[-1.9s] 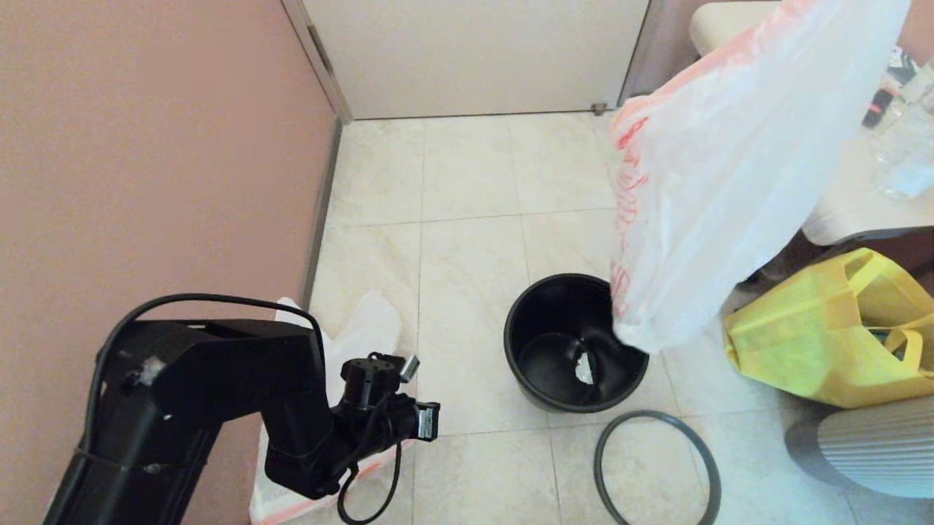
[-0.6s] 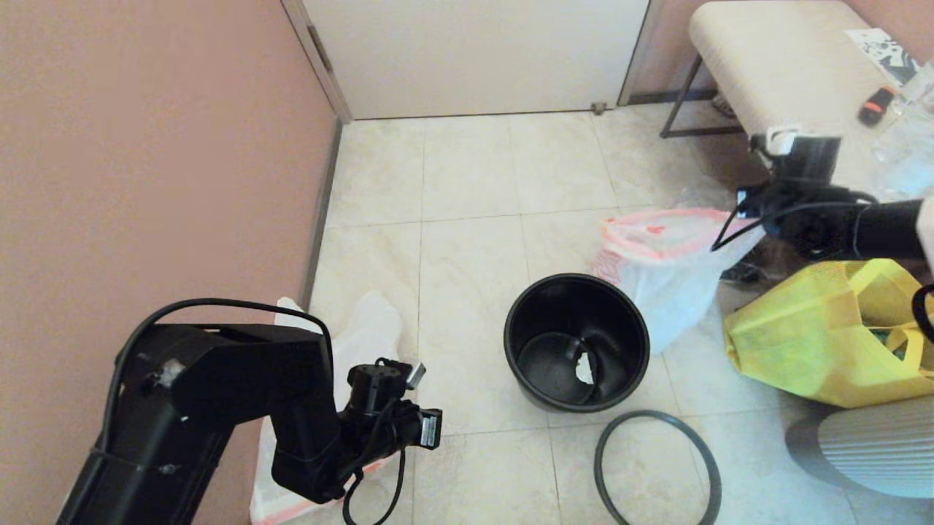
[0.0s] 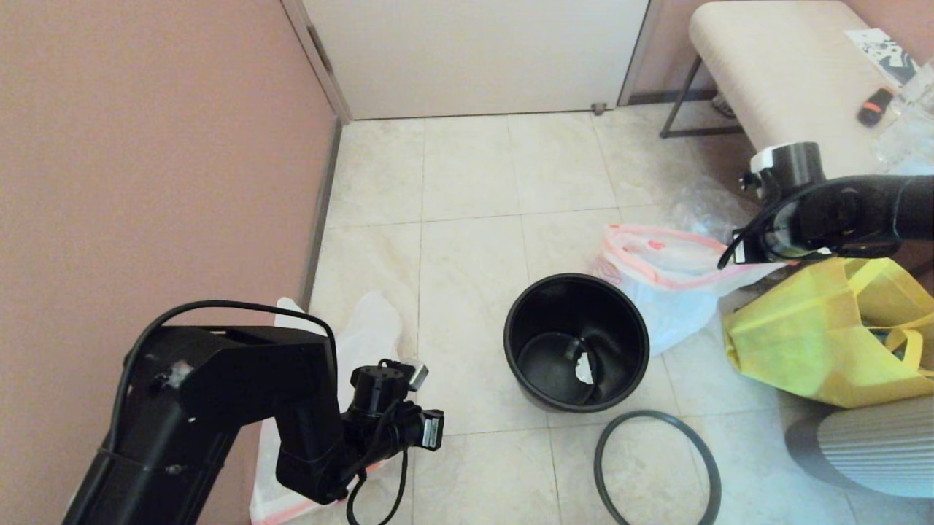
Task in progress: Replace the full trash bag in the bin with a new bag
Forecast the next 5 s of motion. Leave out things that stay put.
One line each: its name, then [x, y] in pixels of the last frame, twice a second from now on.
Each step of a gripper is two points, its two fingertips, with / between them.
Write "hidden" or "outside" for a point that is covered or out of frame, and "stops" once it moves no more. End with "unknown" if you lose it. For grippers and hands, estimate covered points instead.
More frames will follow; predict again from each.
robot's left gripper: [440, 413]/[441, 413] [440, 413]/[441, 413] [438, 413]/[439, 413] [424, 416]/[425, 416] [421, 414]/[422, 414] [421, 414]/[422, 415] [422, 415]/[423, 415] [422, 414]/[423, 415] [413, 416]/[414, 416] [400, 403]/[400, 403] [389, 410]/[403, 415]
robot's right gripper: [742, 250]/[792, 247] [755, 283]/[832, 295] [797, 302]/[810, 305] outside outside outside outside outside outside stops

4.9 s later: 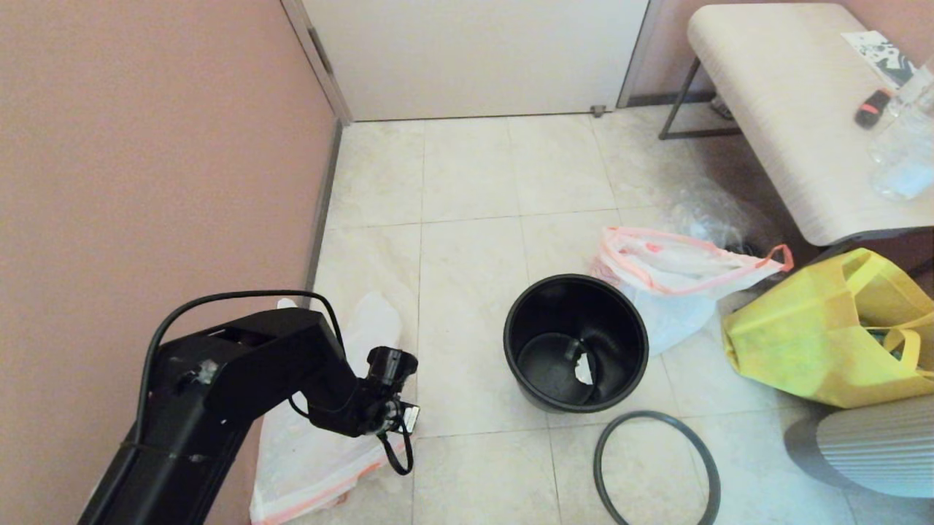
empty white drawstring trash bag: [325, 413] [325, 413] [325, 413] [324, 411] [321, 410] [332, 419] [362, 428] [418, 417] [452, 403] [478, 403] [470, 402]
robot's left gripper: [392, 411]/[401, 414] [384, 397]/[416, 406] [369, 380]/[409, 392] [359, 379]/[397, 393] [369, 390]/[372, 391] [361, 401]/[362, 402] [381, 403]/[382, 403] [401, 369]/[402, 369] [428, 352]/[430, 352] [438, 347]/[440, 347] [446, 356]/[447, 356]

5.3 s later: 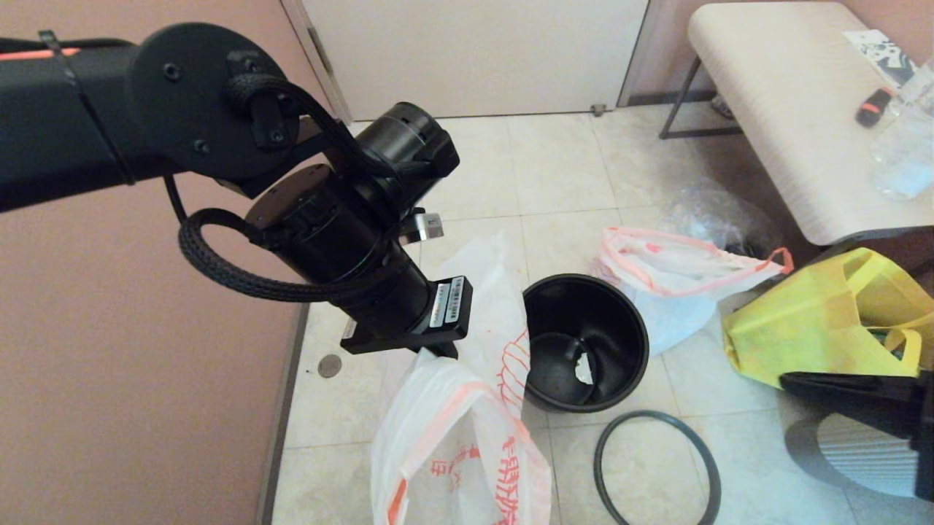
empty white drawstring trash bag: [463, 401] [466, 393] [467, 387] [457, 388] [461, 389] [465, 387] [471, 388] [476, 390] [503, 386] [548, 377] [593, 356]
robot's left gripper: [451, 359]/[452, 359] [454, 340]/[456, 340] [443, 334]/[445, 334] [442, 332]/[444, 331] [448, 332]/[449, 331] [447, 321]/[449, 321] [433, 305]/[435, 305] [414, 303]/[437, 295] [344, 302]/[403, 280] [335, 351]/[405, 325] [329, 371]/[405, 345]
robot's right gripper: [783, 372]/[784, 371] [603, 375]/[604, 374] [555, 407]/[575, 386] [503, 414]/[541, 371] [498, 433]/[538, 375] [499, 415]/[537, 367] [519, 379]/[522, 375] [526, 371]/[527, 370] [562, 366]/[563, 365] [605, 289]/[607, 289] [657, 229]/[658, 229]

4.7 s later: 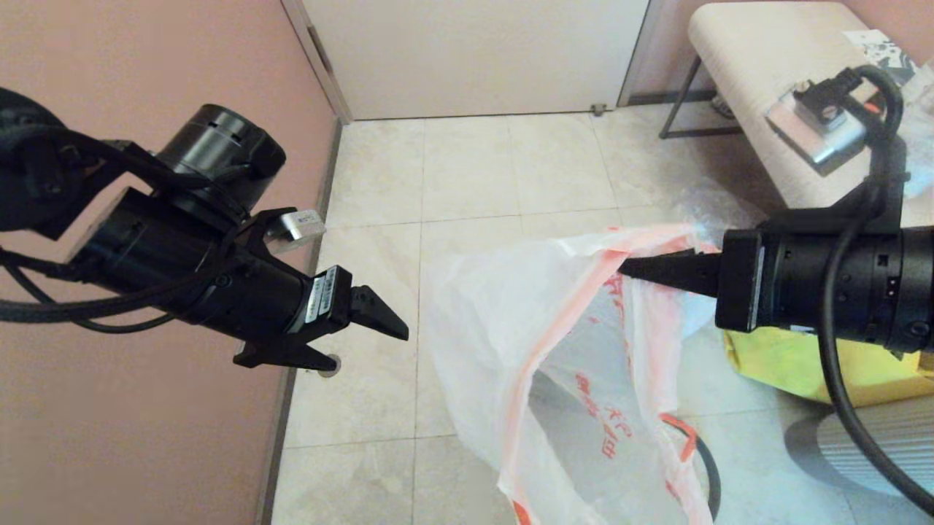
empty white drawstring trash bag: [569, 373] [612, 341] [649, 323] [686, 317] [715, 314] [732, 324] [753, 349] [716, 354] [668, 348] [642, 363] [631, 381]
robot's left gripper: [331, 362]/[405, 336] [328, 379]/[406, 353] [328, 380]/[407, 354] [325, 395]/[404, 369] [325, 406]/[405, 380] [322, 412]/[403, 384] [323, 414]/[403, 386] [335, 398]/[414, 371] [324, 387]/[397, 356] [366, 332]/[375, 328] [425, 271]/[426, 271]
robot's right gripper: [623, 259]/[624, 259] [684, 204]/[685, 204] [747, 193]/[748, 193] [812, 161]/[813, 162] [811, 198]/[812, 199] [869, 184]/[870, 185] [896, 200]/[898, 201] [744, 222]/[745, 223] [720, 219]/[721, 220] [679, 250]/[681, 251] [726, 322]/[727, 322]

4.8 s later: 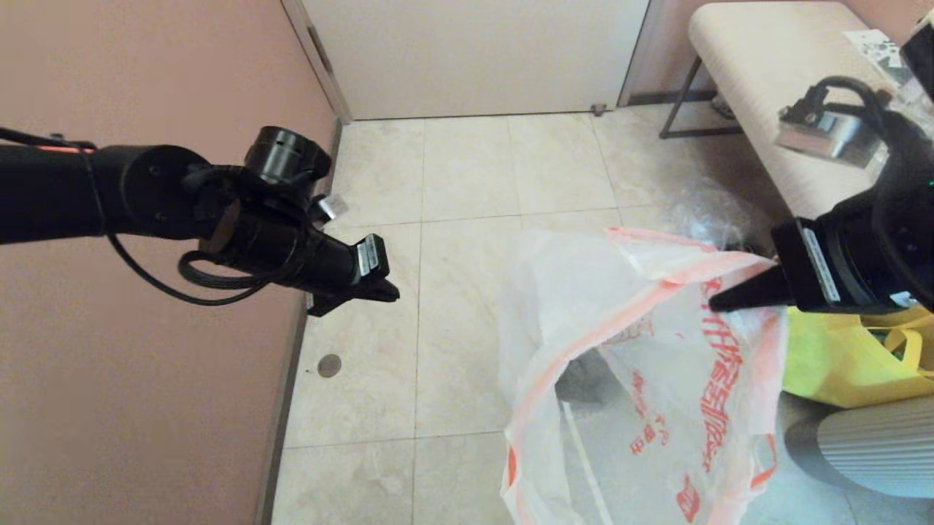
empty white drawstring trash bag: [635, 379] [626, 385] [618, 390] [624, 399] [619, 400] [606, 396] [596, 394] stops
robot's left gripper: [395, 295]/[397, 295] [475, 240]/[476, 239] [545, 237]/[546, 237] [562, 336]/[563, 336] [566, 344]/[567, 344] [537, 321]/[538, 321] [497, 326]/[498, 326] [495, 372]/[507, 372] [487, 375]/[533, 377] [506, 377]/[559, 380] [536, 372]/[538, 372]
robot's right gripper: [715, 299]/[716, 299] [712, 324]/[713, 324] [696, 344]/[697, 343] [688, 350]/[689, 349] [663, 318]/[664, 318] [631, 305]/[632, 305] [632, 291]/[633, 291] [622, 279]/[623, 279] [622, 282]/[623, 282] [619, 277]/[620, 277] [618, 274]/[619, 274]

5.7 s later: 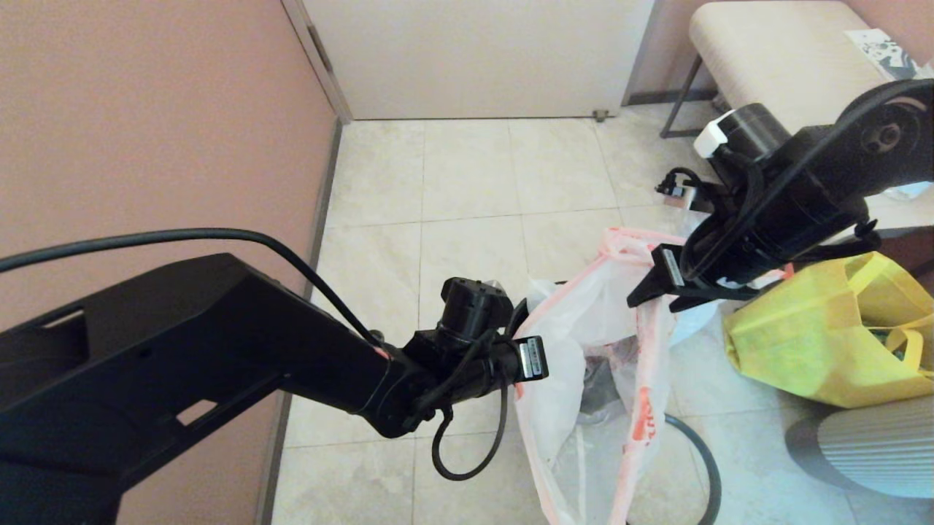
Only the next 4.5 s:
empty white drawstring trash bag: [595, 386] [584, 391] [573, 394] [566, 396] [561, 400] [562, 394] stops
robot's left gripper: [537, 353]/[538, 353] [517, 365]/[518, 365] [505, 365]/[506, 365] [501, 355]/[502, 355] [494, 345]/[495, 344] [510, 330]/[511, 330] [517, 324]/[518, 323] [513, 313]/[514, 313] stops
robot's right gripper: [632, 301]/[673, 303] [692, 337]/[752, 339] [665, 270]/[666, 271] [601, 318]/[601, 319] [580, 350]/[581, 350] [590, 332]/[591, 332] [657, 361]/[658, 361] [622, 423]/[647, 423] [593, 434]/[658, 429] [558, 414]/[630, 406]

